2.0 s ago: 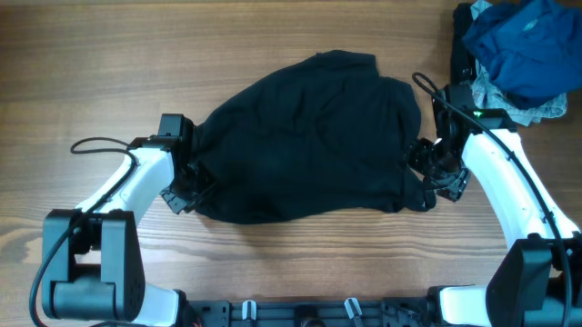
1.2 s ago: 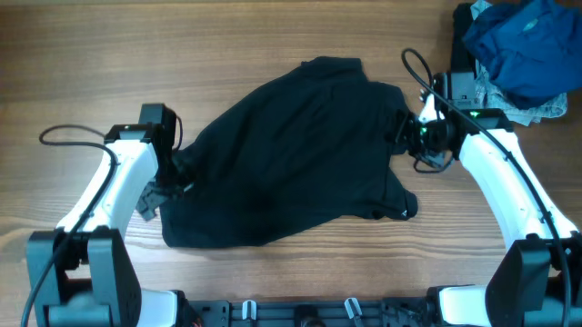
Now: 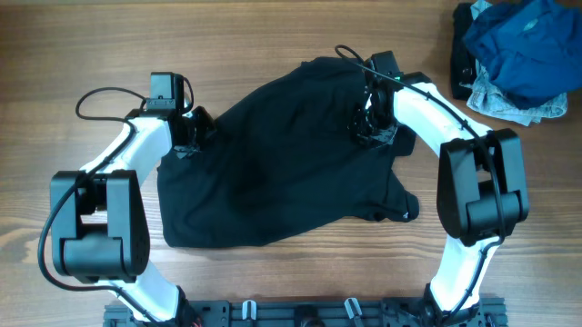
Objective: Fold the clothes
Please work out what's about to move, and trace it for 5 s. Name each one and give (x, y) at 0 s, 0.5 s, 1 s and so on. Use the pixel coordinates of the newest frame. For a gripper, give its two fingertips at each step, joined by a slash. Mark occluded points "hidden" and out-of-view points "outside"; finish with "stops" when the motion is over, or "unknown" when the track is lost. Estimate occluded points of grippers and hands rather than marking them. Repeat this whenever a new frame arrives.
black t-shirt: (295, 161) (323, 172) (323, 173) (323, 173) (316, 164) (315, 164) (315, 164) (315, 164) (316, 160) (317, 156) (318, 153)
robot's left gripper: (209, 135)/(210, 135) (201, 131)/(216, 121) (171, 152)/(201, 130) (207, 149)/(217, 140) (178, 114)/(178, 114) (126, 153)/(161, 127) (215, 181)/(216, 180) (225, 209)/(225, 209) (226, 210)/(226, 210) (240, 213)/(240, 213) (243, 217)/(243, 217)
robot's right gripper: (353, 137)/(363, 141) (390, 162)/(409, 171) (367, 146)/(405, 160) (364, 144)/(400, 158) (357, 138)/(390, 152) (357, 138)/(392, 152) (361, 57)/(369, 59) (362, 82)/(365, 84) (358, 68)/(358, 68) (372, 44)/(372, 44) (405, 34)/(416, 38)

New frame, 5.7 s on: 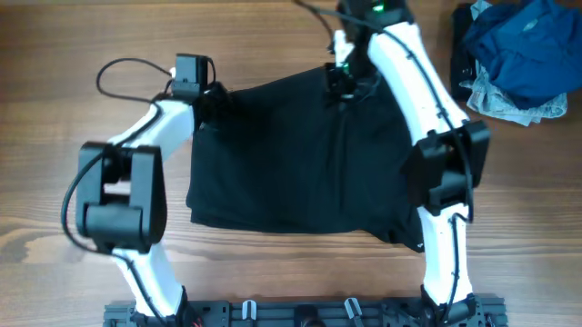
black t-shirt: (320, 148) (320, 148) (320, 148) (320, 148) (320, 147) (318, 145) (311, 141) (305, 136) (300, 134) stops
robot's left gripper: (221, 104)/(221, 104) (222, 96)/(222, 96) (219, 101)/(219, 101) (225, 108)/(225, 108) (224, 92)/(224, 92) (213, 86)/(213, 86) (249, 112)/(249, 112) (228, 91)/(228, 91) (208, 96)/(222, 92) (236, 114)/(277, 112) (171, 170)/(214, 148)
robot's right gripper: (326, 106)/(340, 107) (323, 116)/(337, 116) (324, 128)/(341, 127) (326, 137)/(344, 136) (327, 138)/(344, 137) (327, 138)/(344, 137) (326, 138)/(344, 137) (327, 140)/(345, 139) (338, 135)/(356, 136) (379, 113)/(409, 116) (383, 187)/(412, 194)

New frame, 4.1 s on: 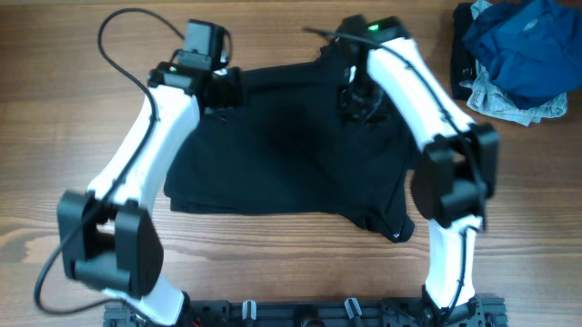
robot's left gripper: (219, 95)/(240, 90) (234, 116)/(277, 114) (171, 189)/(212, 166) (157, 212)/(190, 182) (163, 205)/(193, 179) (181, 206)/(181, 206) (157, 219)/(194, 190) (170, 215)/(191, 200) (172, 221)/(192, 207) (174, 224)/(194, 207) (186, 215)/(187, 215)
robot's right gripper: (345, 128)/(364, 129) (384, 115)/(415, 119) (377, 197)/(404, 206) (353, 224)/(379, 245) (367, 208)/(384, 231) (383, 229)/(383, 229) (391, 208)/(391, 208) (388, 201)/(389, 202) (386, 199)/(391, 204) (362, 208)/(385, 234) (373, 223)/(374, 224)

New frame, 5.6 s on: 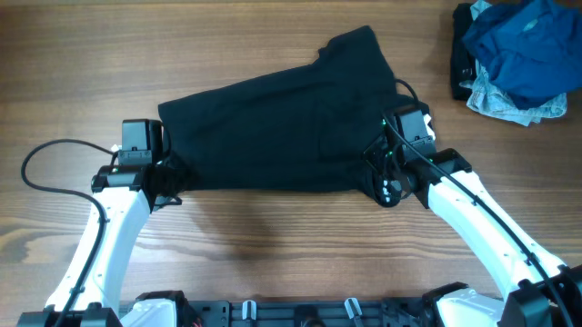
black t-shirt: (302, 125) (303, 121) (304, 116) (305, 115) (305, 115) (305, 115) (305, 115) (305, 115) (305, 115) (316, 120) (318, 122)
robot's left gripper: (177, 182)/(177, 182) (171, 155)/(171, 155) (179, 132)/(184, 129) (165, 171)/(198, 146) (170, 178)/(203, 152) (170, 178)/(204, 152) (171, 177)/(205, 152) (186, 152)/(203, 140) (195, 154)/(199, 151) (172, 197)/(172, 196) (164, 142)/(195, 116)
robot's right gripper: (374, 157)/(374, 157) (374, 137)/(374, 137) (382, 128)/(387, 131) (361, 160)/(396, 178) (359, 173)/(373, 183) (371, 133)/(374, 135) (371, 101)/(403, 116) (348, 122)/(371, 128) (362, 149)/(366, 150) (387, 150)/(389, 151) (365, 56)/(405, 67)

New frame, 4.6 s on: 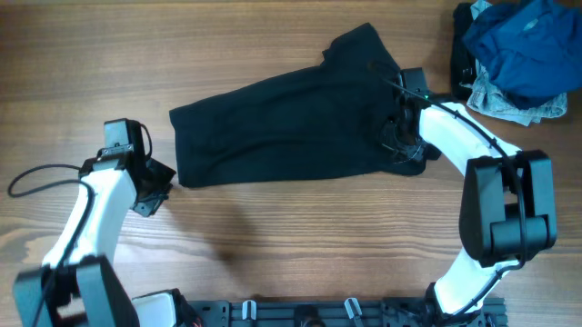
black t-shirt: (318, 122) (318, 122) (318, 122) (318, 122) (318, 122) (318, 123) (318, 123) (319, 125) (319, 131) (318, 138) (316, 141)
robot's left gripper: (162, 194)/(162, 193) (172, 133)/(202, 109) (185, 122)/(218, 101) (186, 124)/(218, 102) (186, 124)/(218, 102) (163, 121)/(194, 98) (172, 109)/(184, 100) (184, 111)/(184, 111) (185, 128)/(185, 128) (163, 137)/(163, 137) (168, 149)/(168, 149)
robot's right gripper: (393, 148)/(396, 149) (364, 28)/(405, 35) (354, 2)/(390, 7) (359, 23)/(391, 29) (357, 40)/(370, 40) (369, 46)/(369, 46) (369, 48)/(370, 48) (373, 35)/(374, 35) (383, 59)/(383, 59) (406, 86)/(406, 86) (416, 113)/(416, 113)

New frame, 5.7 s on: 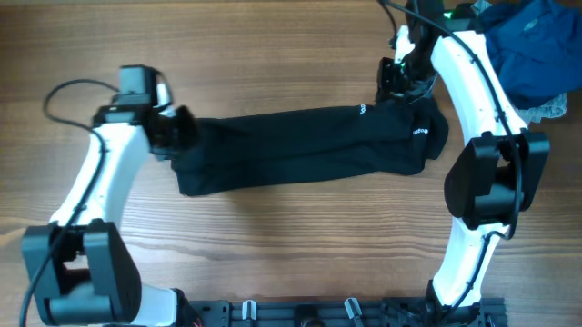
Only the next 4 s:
robot's left gripper: (196, 137)/(198, 136) (230, 144)/(230, 144) (217, 171)/(217, 171) (233, 136)/(233, 136) (235, 132)/(235, 132) (256, 148)/(256, 148) (194, 182)/(194, 182) (219, 140)/(219, 140) (214, 171)/(214, 171)
robot's right gripper: (376, 100)/(384, 102) (353, 117)/(361, 118) (379, 143)/(383, 143) (362, 117)/(368, 117) (419, 153)/(419, 153) (360, 112)/(364, 112) (358, 112)/(364, 112) (355, 116)/(362, 117) (356, 116)/(362, 118)

